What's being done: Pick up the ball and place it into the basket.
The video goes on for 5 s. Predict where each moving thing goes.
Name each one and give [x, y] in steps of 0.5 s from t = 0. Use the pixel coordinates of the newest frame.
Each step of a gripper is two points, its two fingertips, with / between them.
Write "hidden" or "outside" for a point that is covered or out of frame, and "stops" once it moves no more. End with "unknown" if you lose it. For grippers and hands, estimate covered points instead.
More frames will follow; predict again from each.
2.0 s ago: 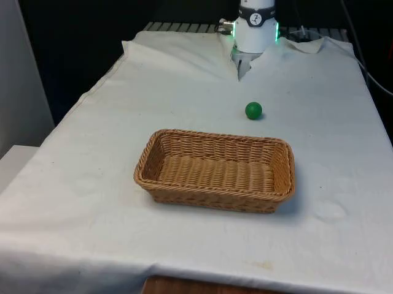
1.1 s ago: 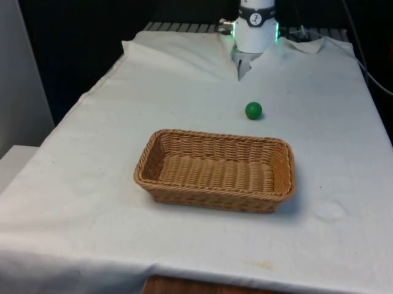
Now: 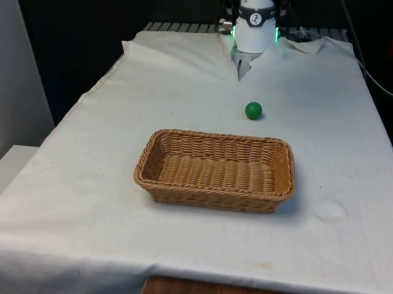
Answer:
green ball: [254, 111] [254, 111] [254, 111] [254, 111] [254, 111] [254, 111] [256, 105] [259, 99] [258, 86] [251, 65] [248, 56]
black robot gripper: [234, 24]/[278, 24] [249, 41]/[290, 42] [253, 56]/[293, 56] [245, 80]/[284, 80] [242, 97]/[279, 98] [239, 114]/[274, 116] [247, 113]/[267, 115] [255, 112]/[259, 113] [255, 100]/[259, 100] [248, 81]/[252, 81] [246, 73]/[250, 74]

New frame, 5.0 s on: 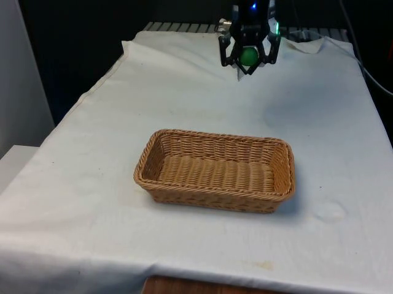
green ball: [248, 56] [250, 57] [253, 66] [253, 101] [235, 134] [228, 153] [225, 161] [215, 166] [216, 157] stops
black robot gripper: [246, 73]/[250, 74] [249, 76]/[253, 76] [252, 86]/[256, 86] [251, 121]/[255, 121] [232, 150]/[237, 151] [223, 169]/[232, 168] [212, 172]/[243, 170] [204, 157]/[252, 156] [204, 127]/[253, 124] [202, 95]/[252, 90] [198, 85]/[247, 81]

